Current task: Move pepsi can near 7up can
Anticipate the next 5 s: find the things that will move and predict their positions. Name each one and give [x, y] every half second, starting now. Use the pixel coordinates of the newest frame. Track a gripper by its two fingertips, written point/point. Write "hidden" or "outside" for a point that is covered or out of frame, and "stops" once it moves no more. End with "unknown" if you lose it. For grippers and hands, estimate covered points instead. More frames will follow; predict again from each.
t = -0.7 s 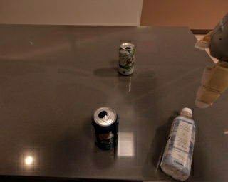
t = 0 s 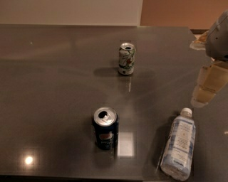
dark blue pepsi can: [106, 128] [106, 128] [106, 128] [106, 128] [106, 128] [106, 128] [106, 128] [109, 124] [113, 119] [124, 96] [133, 82]
robot gripper with yellow fingers: [196, 105]/[191, 46] [178, 116]/[169, 56] [160, 127]/[147, 65] [144, 140]/[130, 76] [127, 154]/[113, 87] [118, 158]/[106, 93] [109, 156]/[99, 100] [108, 142]/[102, 101] [108, 127]/[105, 101] [119, 101]/[120, 79] [128, 84]/[131, 65]

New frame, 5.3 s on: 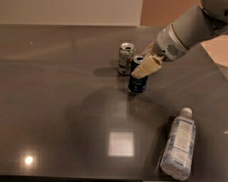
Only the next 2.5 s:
dark blue pepsi can: [139, 74] [143, 71] [144, 69] [143, 68] [142, 67] [142, 66]
robot gripper with yellow fingers: [133, 75]/[138, 58] [137, 71]/[143, 56] [138, 68]/[144, 54] [137, 67]/[143, 54] stops

